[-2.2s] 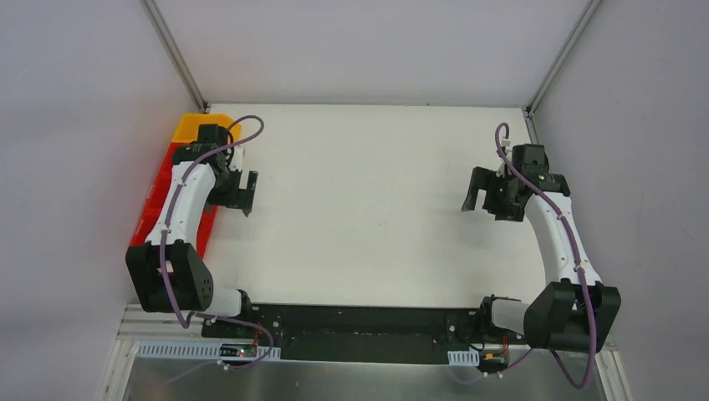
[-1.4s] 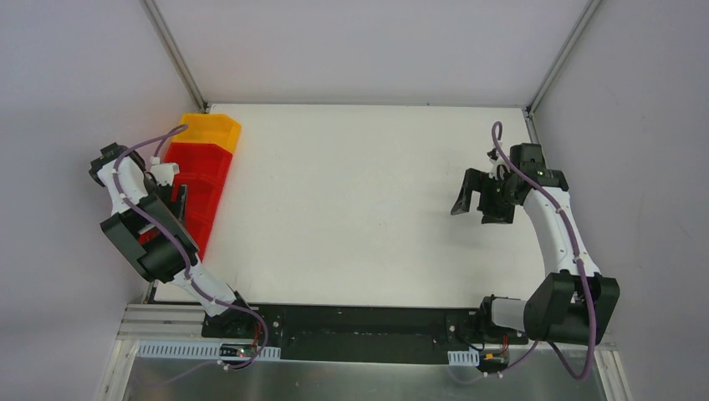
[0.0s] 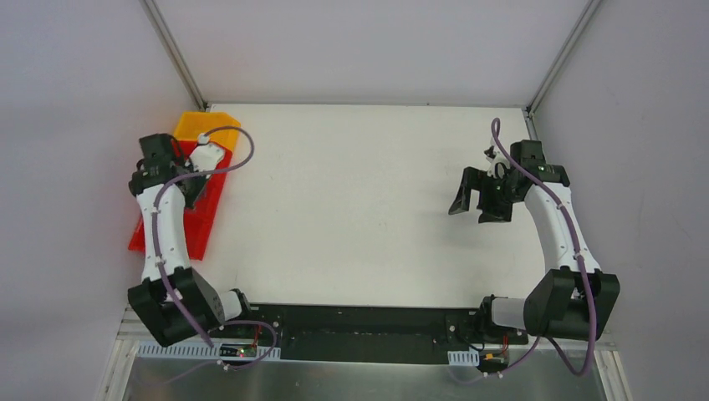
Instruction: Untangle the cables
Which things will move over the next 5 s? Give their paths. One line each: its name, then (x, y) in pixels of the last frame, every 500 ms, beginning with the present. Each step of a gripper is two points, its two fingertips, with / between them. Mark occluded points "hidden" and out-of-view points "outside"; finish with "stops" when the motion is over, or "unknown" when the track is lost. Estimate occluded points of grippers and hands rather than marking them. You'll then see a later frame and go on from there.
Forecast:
tangled bundle of thin cables: hidden (354, 224) (379, 216) (368, 217) (370, 218) (371, 212) (373, 205) (374, 199) (377, 193) (382, 191) (419, 189)
thin orange cable: hidden (354, 226) (378, 218) (366, 219) (365, 220) (364, 212) (363, 204) (363, 197) (369, 193) (372, 190) (356, 183)
thin orange cable: hidden (354, 226) (378, 218) (366, 219) (367, 220) (366, 212) (365, 205) (366, 198) (371, 194) (379, 191) (412, 188)
robot's left gripper: (191, 198)/(193, 199) (317, 182)/(335, 197) (326, 220)/(343, 223) (360, 218)/(372, 216) (363, 219)/(367, 217) (332, 197)/(333, 197) (307, 196)/(307, 196) (359, 193)/(360, 193) (344, 188)/(349, 185) (360, 201)/(367, 202) (317, 176)/(318, 176)
robot's right gripper: (451, 211)/(478, 219) (447, 208)/(473, 214) (415, 213)/(434, 217) (383, 207)/(400, 214) (382, 215)/(382, 215) (425, 197)/(425, 197) (475, 191)/(478, 192) (378, 200)/(394, 206) (375, 203)/(375, 203) (376, 203)/(377, 203) (426, 191)/(426, 191)

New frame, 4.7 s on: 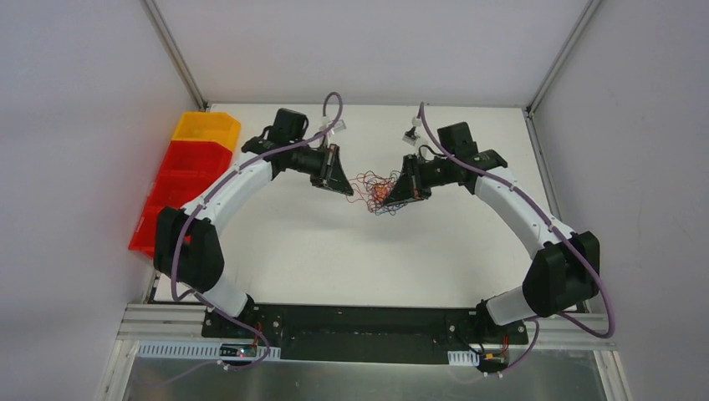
tangled bundle of thin cables: (383, 193) (443, 186) (468, 187) (493, 188) (488, 191) (478, 193) (470, 196) stops
thin orange cable: (371, 191) (346, 177) (335, 176) (324, 175) (311, 188) (288, 198) (268, 208) (269, 223) (266, 228) (226, 222) (225, 226)
thin orange cable: (380, 192) (434, 186) (463, 184) (492, 182) (484, 188) (471, 196) (459, 204) stops
robot's left gripper: (353, 190)/(354, 190) (290, 164)/(290, 164) (246, 155)/(247, 154) (239, 160)/(240, 159) (250, 156)/(272, 151) (251, 185)/(276, 191) (266, 194)/(283, 204) (270, 216)/(284, 228) (265, 223)/(266, 224) (203, 201)/(203, 202) (170, 194)/(171, 194)
robot's right gripper: (386, 202)/(386, 202) (452, 191)/(453, 191) (494, 188)/(495, 188) (504, 192)/(504, 192) (487, 188)/(487, 188) (480, 193)/(481, 193) (476, 196)/(476, 197) stops

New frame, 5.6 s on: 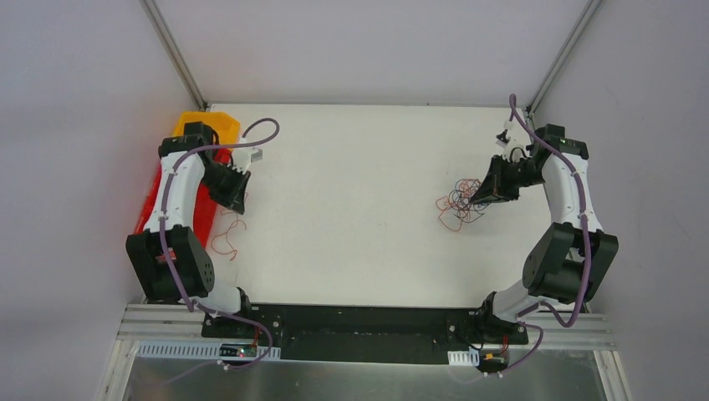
thin orange cable: (227, 230) (223, 237) (225, 237) (212, 213) (177, 201) (137, 197) (144, 208) (139, 200) (135, 184) (148, 202) (153, 219)
robot's left gripper: (243, 211)/(243, 212) (231, 217)/(251, 228) (241, 225)/(242, 226) (187, 173)/(188, 174) (148, 182)/(149, 182) (118, 148)/(119, 149) (82, 139)/(84, 139) (49, 102)/(51, 102) (11, 70)/(13, 70) (28, 84)/(30, 84) (68, 122)/(69, 122)

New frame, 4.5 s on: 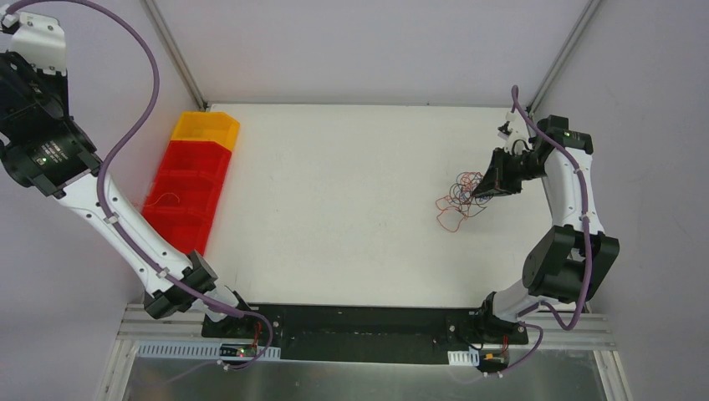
tangled bundle of thin cables: (469, 194) (469, 194) (470, 196) (469, 199) (468, 200) (429, 187) (411, 201) (406, 211) (404, 215) stops
thin orange cable: (148, 204) (153, 220) (163, 233) stops
thin orange cable: (458, 205) (458, 205) (458, 205) (458, 206) (458, 206) (430, 204) (373, 234) (363, 242) stops
robot's left gripper: (32, 88)/(34, 88) (73, 126)/(75, 126) (135, 191)/(136, 191) (155, 213)/(157, 213) (158, 229)/(170, 228) (205, 181)/(236, 192) (277, 193)/(298, 205) (339, 224)/(352, 242) (371, 225)/(373, 241) (379, 222)/(380, 234) (378, 222)/(379, 236)
robot's right gripper: (474, 194)/(475, 195) (475, 195)/(476, 195) (475, 197)/(476, 197) (474, 200)/(475, 200) (474, 201)/(475, 201) (441, 196)/(441, 196) (416, 196)/(417, 196) (409, 215)/(410, 215) (406, 218)/(406, 218) stops

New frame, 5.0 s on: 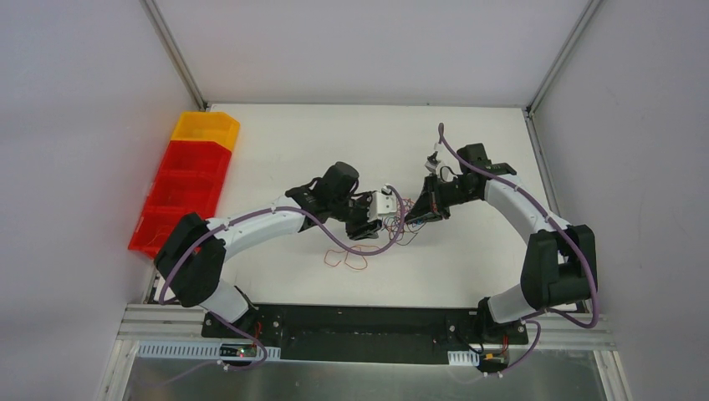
tangled bundle of thin cables: (402, 219) (403, 218) (435, 202) (452, 199) (444, 202) (444, 202) (468, 206) (484, 209) (451, 207) (453, 211) (454, 219)
thin orange cable: (366, 246) (366, 244) (378, 231) (400, 225) (410, 225) (425, 223) (390, 217) (405, 234) stops
robot's left gripper: (378, 222)/(379, 236) (380, 228)/(380, 230) (325, 193)/(326, 194) (307, 212)/(314, 230) (394, 227)/(389, 259) (423, 214)/(417, 241) (377, 205)/(377, 206) (294, 178)/(294, 179) (367, 212)/(369, 241) (414, 238)/(409, 262) (417, 230)/(410, 254)
robot's right gripper: (405, 221)/(405, 221) (405, 220)/(406, 220) (451, 200)/(452, 200) (458, 202)/(459, 203) (449, 204)/(449, 205) (449, 205)/(449, 205) (473, 209)/(473, 209) (491, 211)/(492, 212) (456, 209)/(457, 209) (459, 214)/(459, 214) (460, 219)/(461, 219)

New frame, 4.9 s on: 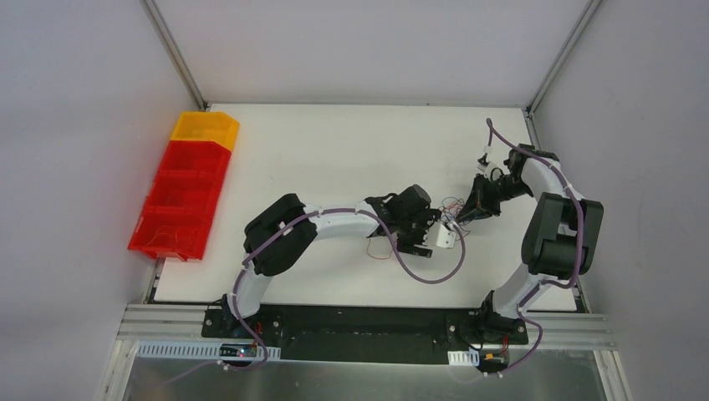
tangled bundle of thin cables: (454, 217) (455, 224) (455, 230) (453, 235) (458, 236) stops
thin orange cable: (405, 237) (402, 238) (399, 239) (393, 238) (359, 217) (323, 215) (319, 219) (315, 220) (287, 214) (214, 197) (178, 206)
robot's left gripper: (424, 226)/(418, 250) (420, 225)/(413, 251) (421, 237)/(421, 238) (399, 229)/(399, 230) (334, 183)/(335, 184) (301, 197)/(302, 198) (290, 216)/(307, 236) (303, 217)/(308, 223) (271, 202)/(271, 203) (189, 174)/(189, 175) (120, 193)/(121, 193)
robot's right gripper: (459, 219)/(459, 219) (461, 220)/(462, 221) (461, 226)/(467, 230) (449, 235)/(465, 239) (462, 241)/(471, 241) (468, 242)/(477, 241) stops

